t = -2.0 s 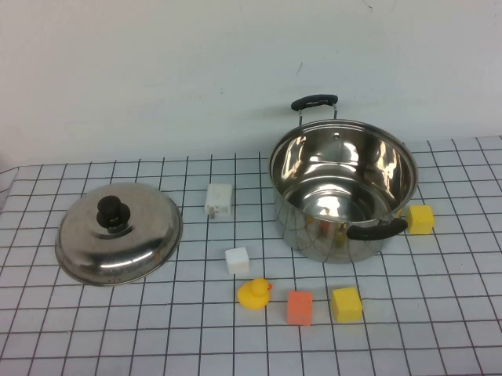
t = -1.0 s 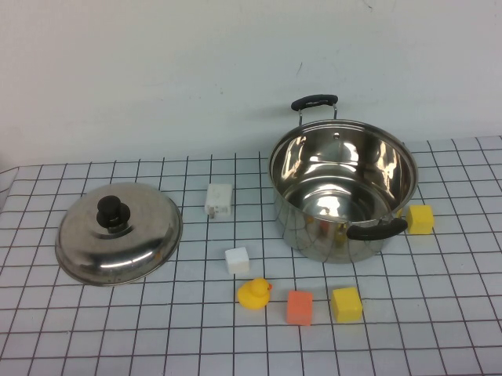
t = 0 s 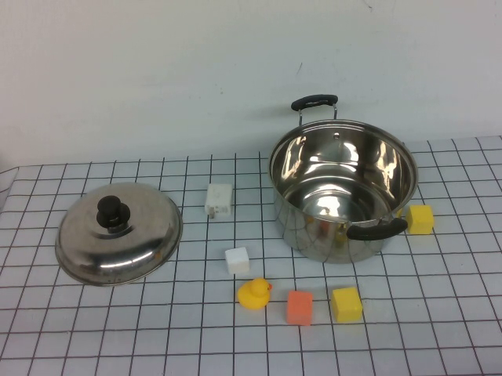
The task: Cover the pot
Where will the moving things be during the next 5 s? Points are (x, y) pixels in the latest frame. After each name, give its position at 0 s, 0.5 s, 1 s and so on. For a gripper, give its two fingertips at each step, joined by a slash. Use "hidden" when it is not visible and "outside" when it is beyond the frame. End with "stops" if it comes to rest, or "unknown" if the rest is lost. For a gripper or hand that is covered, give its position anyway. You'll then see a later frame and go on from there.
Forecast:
robot's left gripper: outside outside outside outside outside (58, 118)/(60, 118) (70, 165)/(106, 166) (87, 201)/(121, 202) (93, 202)/(125, 202) (97, 197)/(127, 194) (102, 203)/(126, 201)

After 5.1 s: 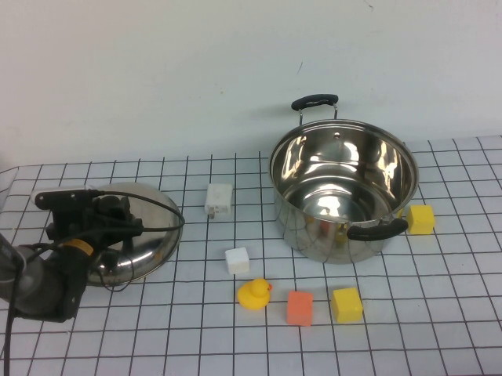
steel lid with black knob: (118, 233) (118, 233) (118, 233) (116, 222) (136, 177) (229, 131) (317, 132) (328, 146) (339, 160) (346, 164) (350, 164)
robot's left gripper: (103, 203)/(125, 201) (100, 199)/(129, 196) (103, 200)/(128, 197) (105, 197)/(123, 195) (90, 138)/(110, 136) (227, 79)/(248, 82) (320, 90)/(340, 94) (342, 114)/(361, 119) (343, 115)/(363, 120) (342, 119)/(362, 124) (357, 120)/(376, 127)

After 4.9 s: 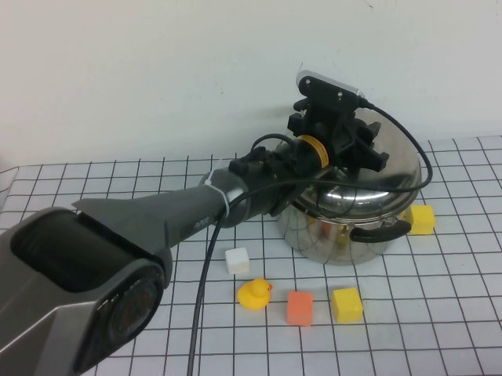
robot's left gripper: (356, 120)/(376, 127) (356, 125)/(376, 132) (363, 127)/(382, 133) (354, 121)/(383, 133) (337, 37)/(353, 43) outside outside outside outside outside outside

